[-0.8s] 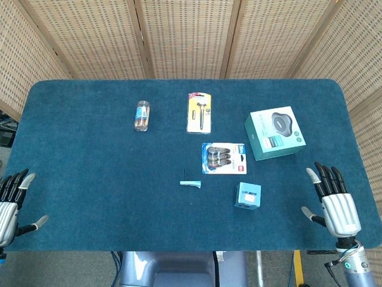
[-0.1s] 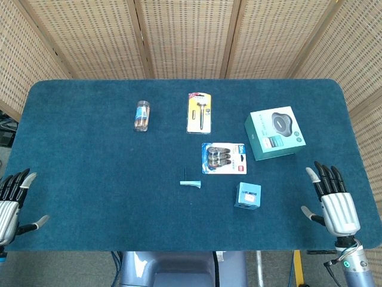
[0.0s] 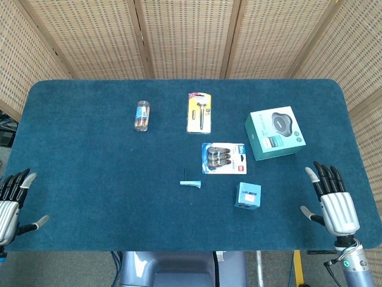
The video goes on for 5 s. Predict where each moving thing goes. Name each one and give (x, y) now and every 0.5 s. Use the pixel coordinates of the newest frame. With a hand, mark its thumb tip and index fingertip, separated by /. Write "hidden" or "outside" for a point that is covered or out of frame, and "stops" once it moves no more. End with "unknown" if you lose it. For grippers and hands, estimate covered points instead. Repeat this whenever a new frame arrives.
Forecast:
light blue sticky note pad: (190, 184) (190, 184) (190, 184) (190, 184) (190, 184) (190, 184) (190, 183) (189, 182) (185, 180) (179, 184) (174, 187)
light blue sticky note strip: (185, 175) (185, 175) (185, 175) (185, 175) (185, 175) (185, 175) (185, 175) (184, 173) (179, 173) (172, 176) (166, 179)
left robot hand: (48, 216)/(36, 173) (46, 212)/(32, 170) (45, 209)/(31, 166) (45, 206)/(30, 163) (45, 206)/(31, 163) (45, 206)/(32, 163) (45, 206)/(31, 163) (46, 206)/(32, 163) (49, 202)/(38, 159) (67, 191)/(69, 149) (98, 178)/(108, 151)
right robot hand: (301, 207)/(306, 167) (279, 188)/(278, 148) (223, 181)/(218, 151) (202, 183)/(195, 163) (198, 186)/(196, 170) (193, 189)/(192, 175) (193, 187)/(192, 177) (192, 185)/(191, 178) (188, 183)/(187, 177) (183, 185)/(182, 180) (178, 189)/(176, 184)

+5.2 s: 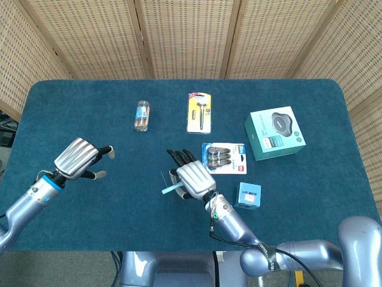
light blue sticky note pad: (173, 188) (170, 188) (165, 190) (164, 190) (164, 189) (165, 188) (166, 188) (169, 183) (182, 175) (187, 175) (189, 178)
light blue sticky note strip: (164, 180) (162, 181) (156, 183) (155, 183) (155, 182) (156, 181) (156, 180) (156, 177) (149, 172) (134, 168) (127, 169)
left robot hand: (106, 173)/(113, 157) (131, 173)/(137, 163) (146, 180)/(150, 169) (150, 180)/(154, 171) (151, 180)/(155, 173) (152, 178)/(154, 174) (153, 177)/(154, 175) (151, 175)/(152, 173) (142, 171)/(142, 169) (127, 168)/(127, 165) (111, 175)/(127, 137)
right robot hand: (177, 189)/(175, 184) (174, 190)/(173, 185) (169, 191)/(167, 186) (167, 191)/(165, 186) (168, 190)/(166, 185) (169, 190)/(167, 185) (169, 189)/(168, 184) (173, 185)/(171, 180) (186, 176)/(185, 172) (191, 177)/(189, 172) (195, 183)/(184, 148)

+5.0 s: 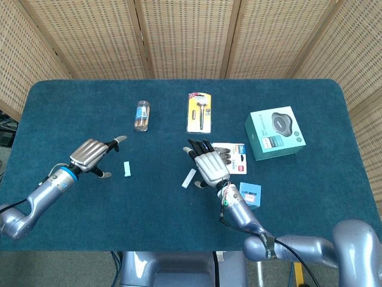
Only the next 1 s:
left robot hand: (111, 175)/(127, 137) (81, 175)/(88, 133) (45, 191)/(28, 148)
right robot hand: (195, 183)/(184, 148) (216, 169)/(203, 132) (290, 166)/(292, 127)

